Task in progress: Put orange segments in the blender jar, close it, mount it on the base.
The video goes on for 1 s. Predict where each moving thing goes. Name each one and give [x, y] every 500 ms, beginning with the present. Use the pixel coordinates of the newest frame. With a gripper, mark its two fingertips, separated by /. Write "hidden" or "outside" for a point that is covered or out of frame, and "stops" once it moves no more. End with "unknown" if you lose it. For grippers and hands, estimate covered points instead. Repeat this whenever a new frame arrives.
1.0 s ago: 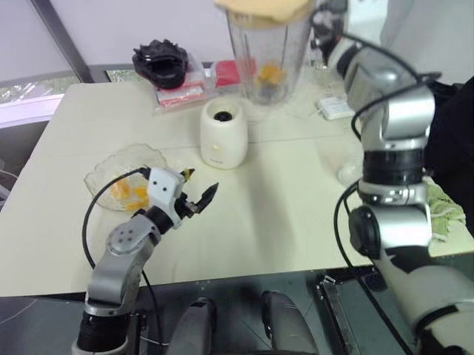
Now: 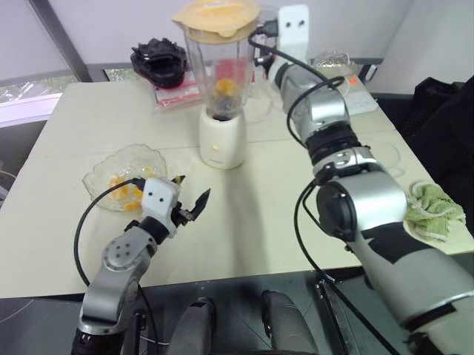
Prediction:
clear blender jar with yellow lid: [222, 55] [215, 63] [214, 64]
right gripper: [265, 49]/[274, 47] [254, 62]/[264, 60] [248, 80]/[285, 75]

